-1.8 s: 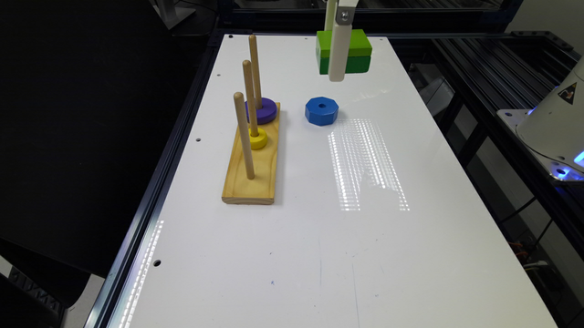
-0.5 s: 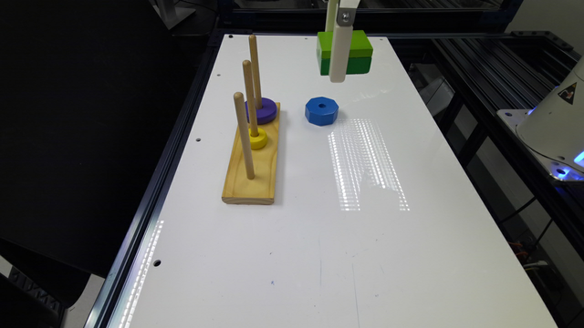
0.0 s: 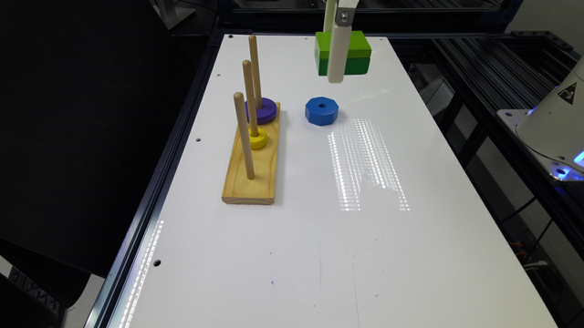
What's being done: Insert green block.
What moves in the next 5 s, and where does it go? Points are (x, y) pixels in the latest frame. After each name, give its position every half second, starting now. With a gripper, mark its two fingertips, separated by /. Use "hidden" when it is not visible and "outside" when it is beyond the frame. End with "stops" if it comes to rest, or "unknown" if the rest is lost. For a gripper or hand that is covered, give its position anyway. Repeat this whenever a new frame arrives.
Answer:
green block: (342, 53) (328, 53) (309, 53) (284, 56) (261, 60) (248, 65) (248, 71) (248, 76) (249, 81) stops
robot gripper: (335, 81)/(326, 52) (319, 81)/(312, 52) (301, 81)/(297, 52) (275, 82)/(275, 53) (252, 86)/(255, 56) (240, 92)/(247, 61) (239, 99)/(249, 67) (240, 103)/(250, 72) (241, 109)/(250, 76) stops

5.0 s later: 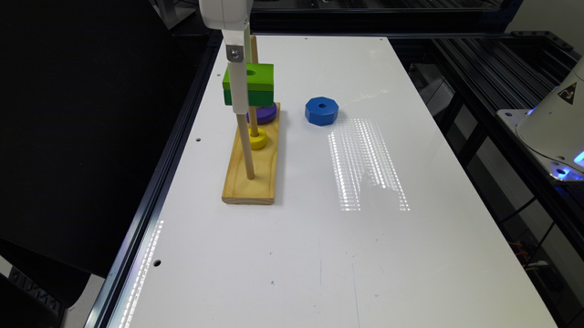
green block: (249, 85) (248, 83) (248, 82) (248, 81) (247, 81) (247, 81) (245, 80) (239, 81) (237, 81) (236, 85) (235, 89)
robot gripper: (241, 112)/(250, 79) (240, 111)/(249, 78) (240, 110)/(249, 77) (239, 109)/(249, 76) (239, 108)/(248, 76) (238, 108)/(248, 76) (236, 108)/(246, 76) (231, 108)/(241, 76) (229, 108)/(239, 76) (227, 112)/(238, 79) (226, 116)/(237, 83)

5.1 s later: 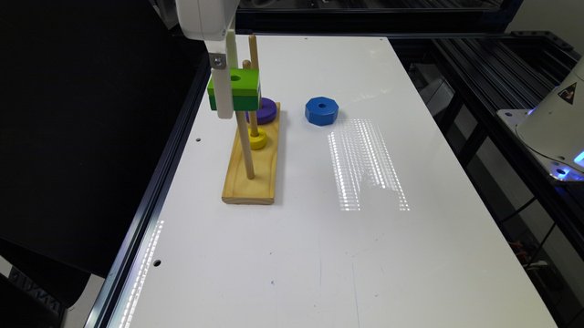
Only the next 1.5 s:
green block: (235, 89) (235, 97) (236, 104) (237, 110)
robot gripper: (225, 117)/(236, 84) (227, 124)/(237, 91) (229, 131)/(238, 98) (230, 137)/(239, 104)

